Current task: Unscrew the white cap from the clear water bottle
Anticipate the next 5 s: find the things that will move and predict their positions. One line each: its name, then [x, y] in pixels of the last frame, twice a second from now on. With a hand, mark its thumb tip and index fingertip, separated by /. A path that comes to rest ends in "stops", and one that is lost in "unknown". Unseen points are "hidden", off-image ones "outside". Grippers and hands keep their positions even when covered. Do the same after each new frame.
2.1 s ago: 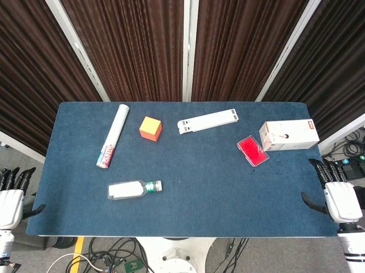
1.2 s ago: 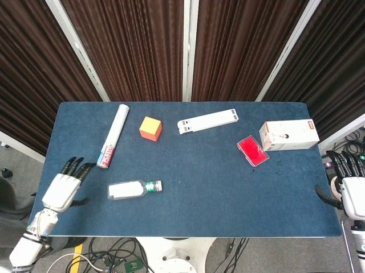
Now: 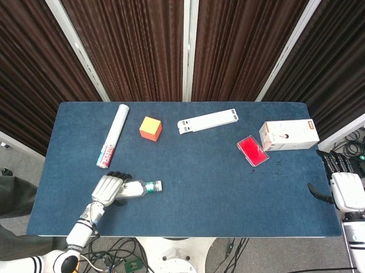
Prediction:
clear water bottle: [133, 189] [139, 188] [157, 187] [170, 185] [174, 187] [176, 188] stops
white bottle cap: [159, 186] [163, 181] [184, 182] [198, 180] [204, 183] [206, 184] stops
left hand: [124, 203]/[132, 177] [130, 201]/[135, 178] [150, 199]/[155, 177] [165, 197]/[169, 174] [169, 198]/[173, 176] [171, 200]/[175, 177] stops
right hand: [309, 183]/[317, 150] [303, 180]/[307, 148] [256, 181]/[247, 149] [223, 197]/[211, 168] [221, 197]/[209, 169] [218, 202]/[205, 175] [217, 205]/[203, 177] stops

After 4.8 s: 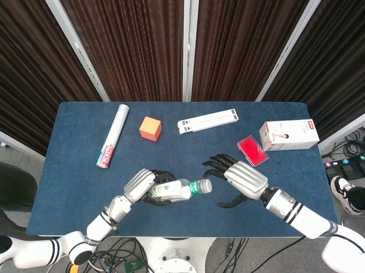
right hand: [217, 204]/[204, 177] [217, 206]/[202, 179] [218, 204]/[204, 178] [217, 205]/[204, 178] [217, 205]/[203, 179] [218, 204]/[205, 177] [218, 205]/[204, 178] [217, 205]/[204, 178] [216, 190]/[202, 170] [211, 187]/[200, 169] [209, 185]/[200, 171]

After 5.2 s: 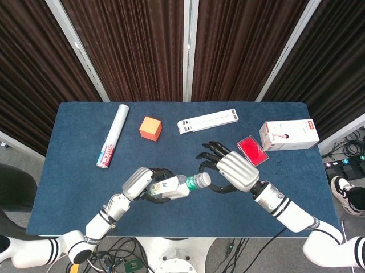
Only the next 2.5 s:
clear water bottle: [175, 187] [170, 185] [155, 179] [148, 178] stops
white bottle cap: [204, 180] [211, 174] [219, 174] [217, 178] [211, 179] [206, 182]
left hand: [170, 199]/[173, 175] [166, 197]/[169, 174] [149, 190]/[154, 167] [127, 184]/[133, 158] [101, 177]/[101, 145] [58, 175]/[49, 147]
right hand: [208, 185]/[200, 172] [215, 181]/[207, 168] [222, 180]/[216, 167] [221, 183]/[214, 171] [217, 182]/[210, 172] [246, 172]/[238, 151]

